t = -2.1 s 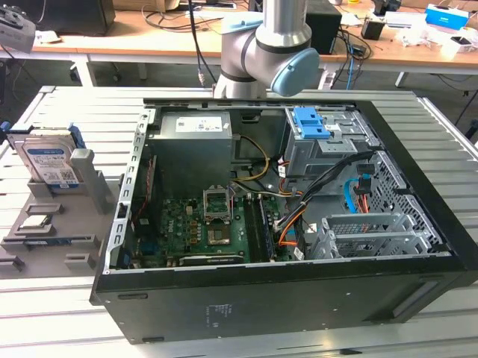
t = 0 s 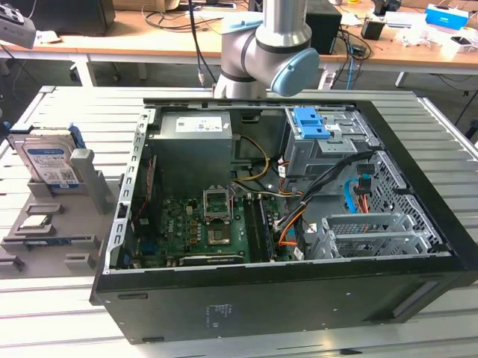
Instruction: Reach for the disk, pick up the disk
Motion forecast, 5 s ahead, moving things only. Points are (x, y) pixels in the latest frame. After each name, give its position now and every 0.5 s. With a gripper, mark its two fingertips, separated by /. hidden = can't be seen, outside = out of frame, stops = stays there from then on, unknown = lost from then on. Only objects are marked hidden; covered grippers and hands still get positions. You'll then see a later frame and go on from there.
gripper: outside outside (1, 132)/outside (5, 126)/outside (10, 120)/outside (14, 115)/(1, 131) (20, 119)/(8, 134) (23, 120)/(12, 135) (26, 123)/(15, 138) (28, 127)/(17, 142) (29, 130)/(19, 144)

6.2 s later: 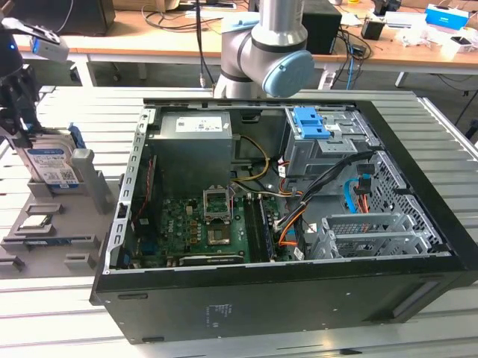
gripper: (32, 134)/(22, 148) (33, 136)/(23, 151) (34, 138)/(24, 152) (35, 140)/(26, 155) (37, 143)/(27, 158) (38, 145)/(29, 160) (39, 147)/(30, 162) (40, 148)/(31, 163) (38, 148)/(29, 163) (34, 148)/(25, 163) (33, 148)/(26, 163)

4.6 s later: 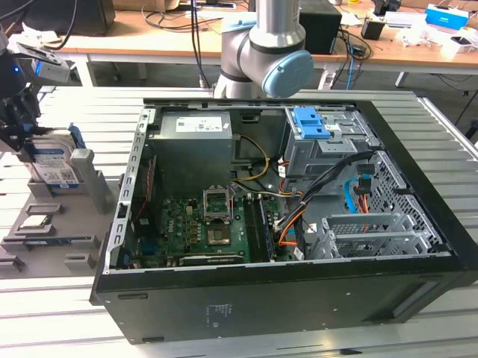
hard disk drive in blue caddy: (52, 159) (52, 159) (52, 159) (52, 159) (52, 159) (53, 157) (53, 157) (53, 157) (53, 157) (50, 151) (49, 148)
gripper: (34, 148)/(25, 163) (33, 148)/(26, 163) (36, 148)/(28, 163) (34, 146)/(27, 161) (34, 146)/(27, 161) (34, 148)/(28, 159) (34, 148)/(28, 159) (34, 148)/(28, 159) (33, 147)/(28, 158) (30, 142)/(25, 153) (26, 135)/(20, 145)

